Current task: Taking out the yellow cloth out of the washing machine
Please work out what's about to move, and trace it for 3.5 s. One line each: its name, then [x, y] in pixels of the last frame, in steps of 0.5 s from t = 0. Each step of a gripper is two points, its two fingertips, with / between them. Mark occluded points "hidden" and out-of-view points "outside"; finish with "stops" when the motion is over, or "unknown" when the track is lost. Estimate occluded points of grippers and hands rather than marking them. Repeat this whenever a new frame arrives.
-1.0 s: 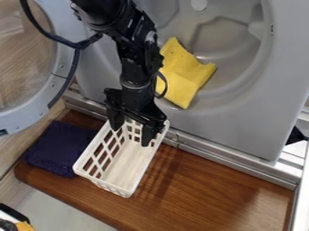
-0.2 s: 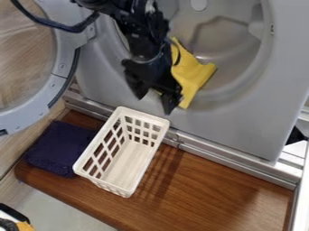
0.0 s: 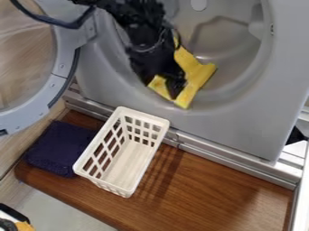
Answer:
yellow cloth: [176, 74] [176, 75] [177, 82] [172, 94] [146, 106] [139, 131] [135, 141] [133, 142]
black robot gripper: [146, 85]/[174, 99] [157, 82]/[181, 96] [163, 89]/[178, 100] [160, 101]/[168, 109] [130, 112]/[139, 119] [122, 135]/[131, 143] [120, 141]/[133, 152] [115, 137]/[140, 152]

